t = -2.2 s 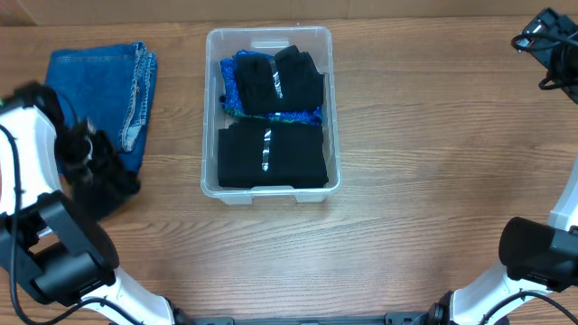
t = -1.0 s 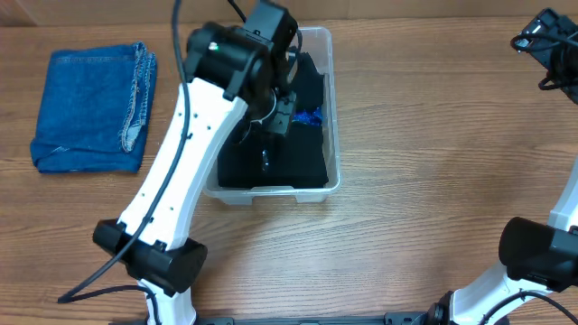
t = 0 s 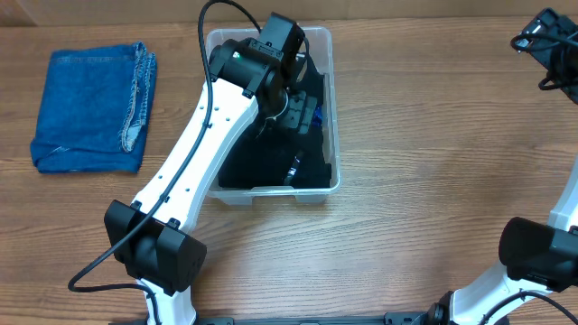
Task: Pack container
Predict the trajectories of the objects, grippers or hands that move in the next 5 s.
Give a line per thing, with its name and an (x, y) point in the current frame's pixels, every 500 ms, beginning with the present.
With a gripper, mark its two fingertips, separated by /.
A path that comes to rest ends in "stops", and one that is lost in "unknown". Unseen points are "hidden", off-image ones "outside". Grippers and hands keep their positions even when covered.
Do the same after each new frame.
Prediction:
robot's left gripper: (268, 115)/(307, 123) (266, 150)/(295, 164) (251, 150)/(275, 153) (259, 142)/(259, 142) (249, 131)/(250, 131) (252, 137)/(258, 137) (247, 158)/(247, 158) (225, 106)/(254, 108) (98, 108)/(149, 95) (130, 139)/(171, 138) (119, 124)/(161, 125)

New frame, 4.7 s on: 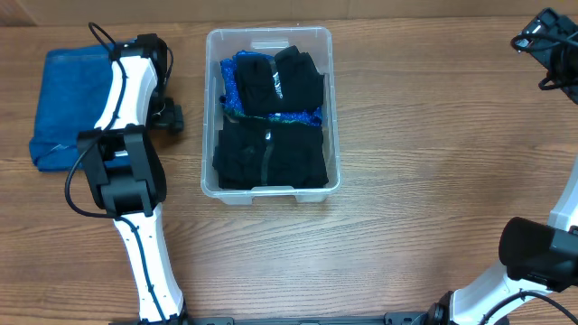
folded blue jeans: (91, 107) (88, 105) (88, 105) (88, 105) (88, 105) (121, 83) (182, 47) (228, 52) (237, 80) (240, 95) (255, 103)
robot's left gripper: (127, 134)/(169, 134) (120, 110)/(162, 111) (106, 87)/(147, 85) (112, 102)/(152, 102) (123, 113)/(124, 113) (139, 76)/(142, 75) (141, 26)/(144, 25) (240, 24)/(243, 24) (234, 68)/(237, 67) (237, 94)/(240, 93) (248, 72)/(277, 63)

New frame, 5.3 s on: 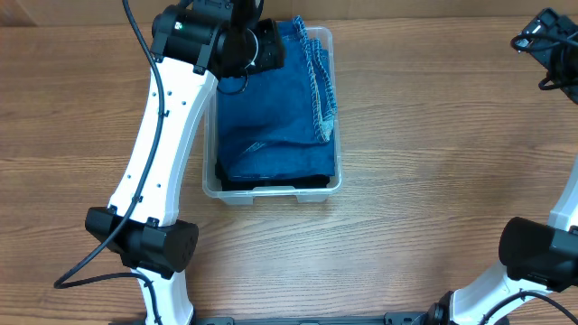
robot's left gripper: (263, 58)/(281, 53) (315, 102)/(315, 102) (309, 113)/(313, 114) (264, 91)/(317, 98) (228, 77)/(287, 94) (124, 44)/(193, 58) (150, 167)/(206, 182) (146, 199)/(193, 194) (136, 202)/(183, 192) stops

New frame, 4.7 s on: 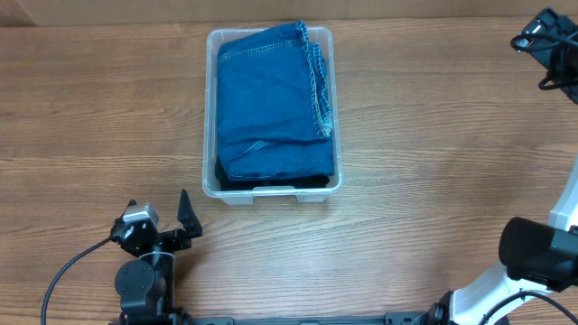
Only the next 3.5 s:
robot's right gripper: (521, 48)/(565, 82) (536, 32)/outside (445, 126)/(490, 140) (418, 178)/(459, 182) (415, 183)/(459, 184) stops

